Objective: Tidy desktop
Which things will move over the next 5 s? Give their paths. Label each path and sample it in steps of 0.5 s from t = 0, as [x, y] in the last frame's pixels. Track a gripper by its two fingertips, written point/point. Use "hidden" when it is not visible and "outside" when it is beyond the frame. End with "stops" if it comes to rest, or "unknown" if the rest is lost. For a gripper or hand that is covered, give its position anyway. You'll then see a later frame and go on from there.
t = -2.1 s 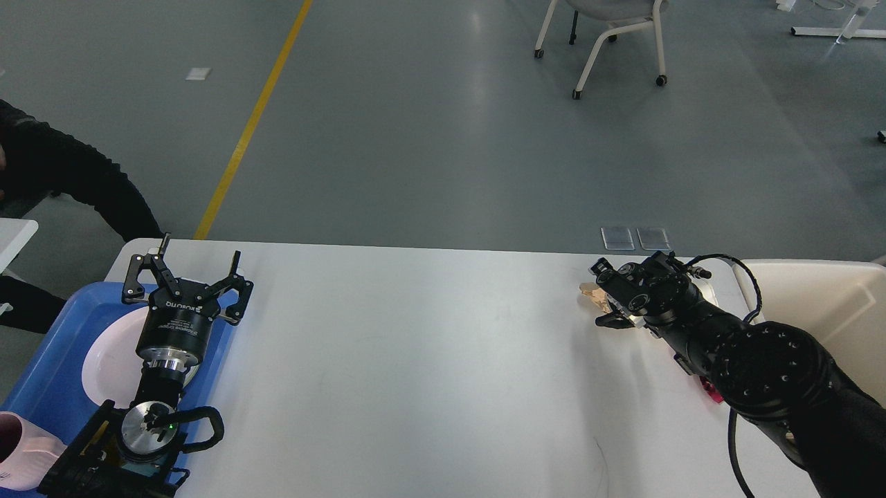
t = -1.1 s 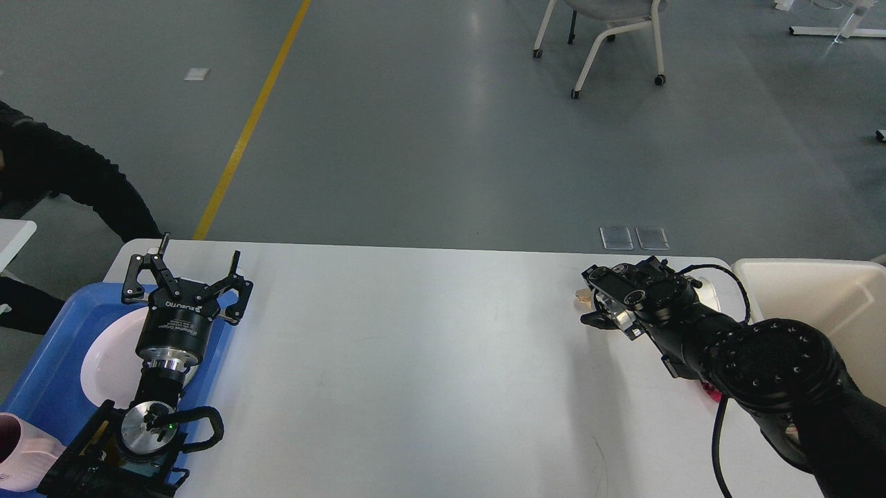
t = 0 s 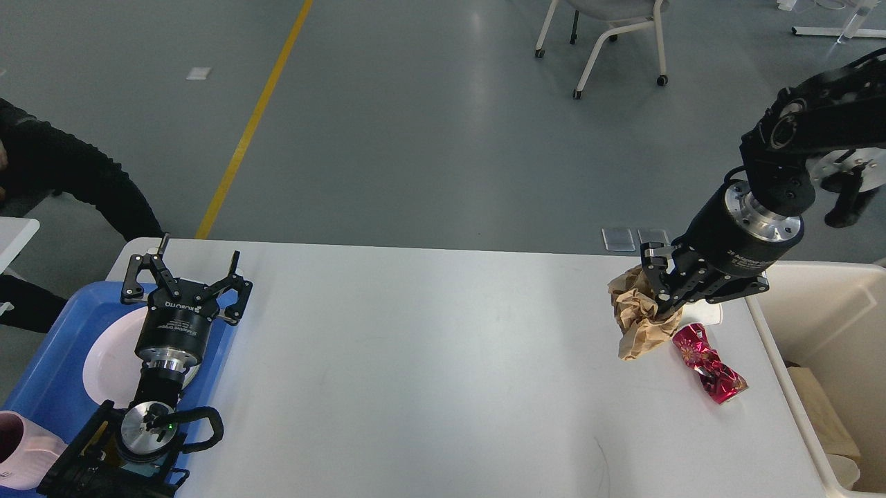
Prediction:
crumpled brown paper: [641, 313] [674, 292] [865, 264] hidden hidden [872, 418] hidden hidden hidden hidden hidden
robot's right gripper: [658, 308]/[658, 308] [696, 285]/[696, 285] outside outside outside [862, 412]/outside [861, 393]/outside [778, 290]/[846, 320] [691, 247]/[776, 260] [675, 269]/[765, 278] [667, 204]/[736, 236]

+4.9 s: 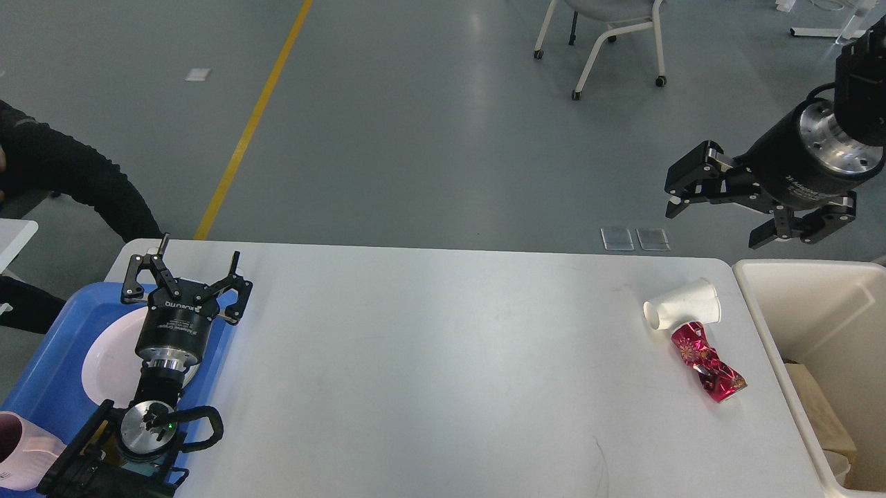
crushed red can: [707, 362] [707, 362] [707, 362] [707, 362] [707, 362] [707, 363] [705, 365] [706, 375] [717, 374] [751, 333] [789, 305]
robot's right gripper: [667, 213]/[743, 239] [679, 233]/[722, 274] [649, 287]/[698, 301] [679, 336]/[727, 328] [695, 353]/[745, 345] [677, 372]/[726, 365] [672, 370]/[714, 367] [695, 380]/[695, 380] [705, 386]/[705, 386] [732, 328]/[732, 328] [775, 291]/[775, 291]

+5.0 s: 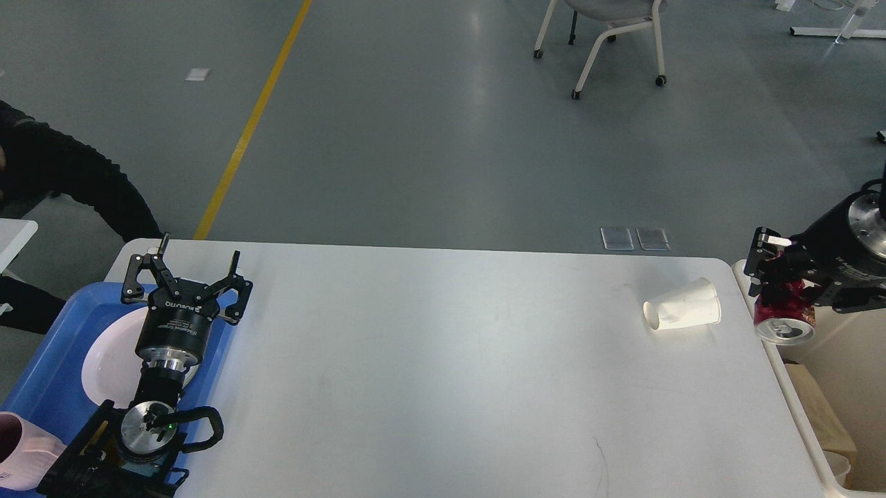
crushed red can: [784, 303] [867, 336] [877, 388] [874, 416] [864, 419] [828, 430] [800, 391] stops
robot's right gripper: [770, 293]/[770, 293] [865, 324]/[865, 324] outside outside [848, 406]/outside [852, 387]/outside [807, 305]/[865, 338] [685, 271]/[757, 279] [677, 267]/[762, 270] [733, 291]/[828, 295] [697, 285]/[787, 298]

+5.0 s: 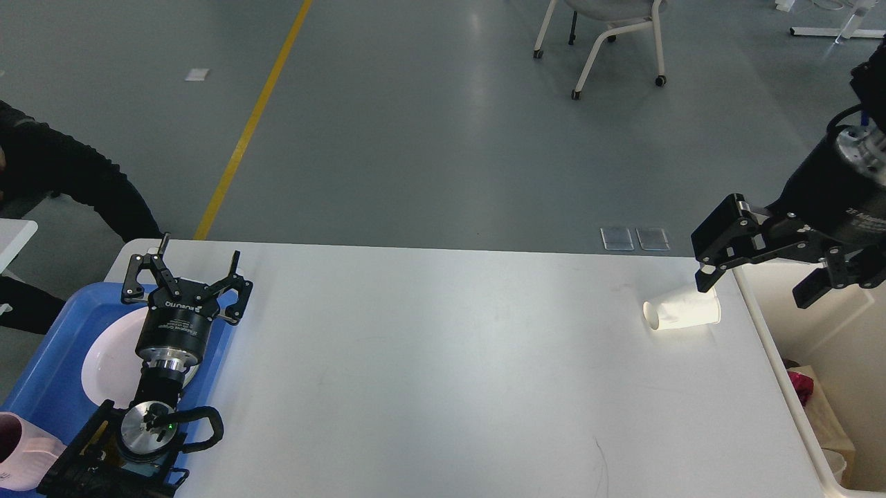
white paper cup: [682, 306] [682, 306] [682, 306] [682, 306] [682, 306] [682, 306] [682, 306] [682, 306] [681, 307] [673, 307] [680, 278]
robot's right gripper: [694, 285]/[784, 298] [662, 246]/[717, 285] [675, 260]/[703, 306] [660, 288]/[687, 332] [651, 292]/[670, 339] [657, 294]/[670, 334] [659, 295]/[668, 329] [659, 297]/[667, 330] [659, 306]/[663, 321] [654, 323]/[654, 323] [669, 294]/[669, 294]

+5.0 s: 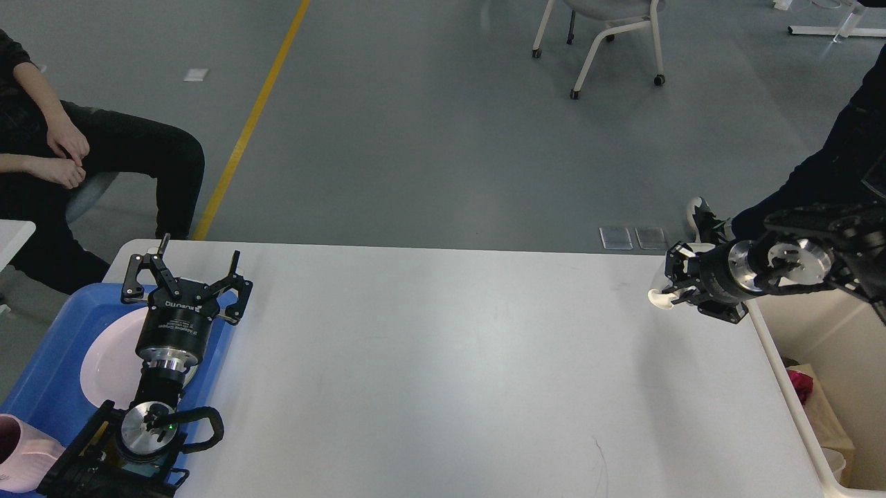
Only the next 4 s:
white paper cup: [680, 278] [685, 251] [729, 269] [884, 342] [876, 371] [869, 405] [857, 407] [819, 412] [818, 414]
robot's right gripper: [669, 294]/[669, 294] [696, 288]/[696, 288] [747, 295]/[747, 295] outside outside [874, 434]/[874, 434] [844, 411]/outside [835, 357]/[873, 408] [836, 191]/[804, 241]

